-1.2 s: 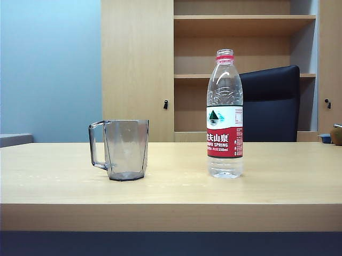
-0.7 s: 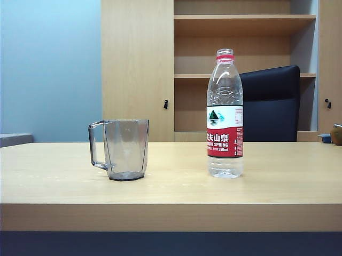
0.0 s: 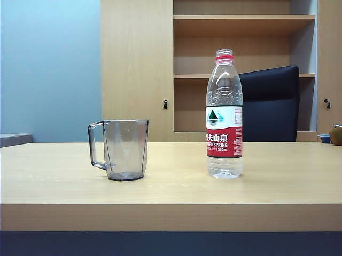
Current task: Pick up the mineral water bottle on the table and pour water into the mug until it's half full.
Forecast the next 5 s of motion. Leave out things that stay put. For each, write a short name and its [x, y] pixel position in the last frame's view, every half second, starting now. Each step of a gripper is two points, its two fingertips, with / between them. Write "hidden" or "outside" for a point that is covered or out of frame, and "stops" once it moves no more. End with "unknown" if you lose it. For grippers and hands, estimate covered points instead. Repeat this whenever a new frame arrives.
clear water bottle with red label: [225, 115] [225, 115] [225, 115] [226, 115] [227, 114] [215, 103] [203, 89] [213, 92] [212, 84] [212, 75] [211, 70]
robot's left gripper: outside [11, 4]/[11, 4] [8, 13]/[8, 13] [6, 17]/[6, 17] stops
robot's right gripper: outside [288, 45]/[306, 52] [237, 122]/[277, 127] [207, 121]/[243, 126] [211, 125]/[232, 128] [212, 126]/[231, 119] [202, 106]/[211, 89] [218, 112]/[219, 92] [221, 104]/[219, 83] [224, 90]/[218, 69] [224, 87]/[218, 66]

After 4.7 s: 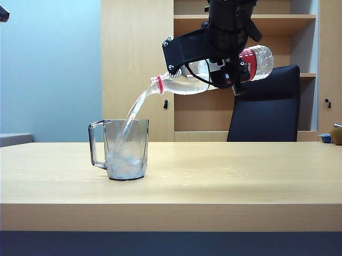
clear water bottle with red label: [214, 72] [210, 69] [218, 94] [223, 115] [218, 115] stops
robot's left gripper: [6, 17]/[6, 17] [6, 17]/[6, 17] [6, 17]/[6, 17] [6, 18]/[6, 18] outside outside outside outside stops
robot's right gripper: [224, 89]/[218, 68] [221, 86]/[215, 65] [195, 114]/[210, 100] [197, 126]/[228, 129] [238, 89]/[281, 95] outside [297, 60]/[298, 61] [336, 107]/[337, 107] outside stops

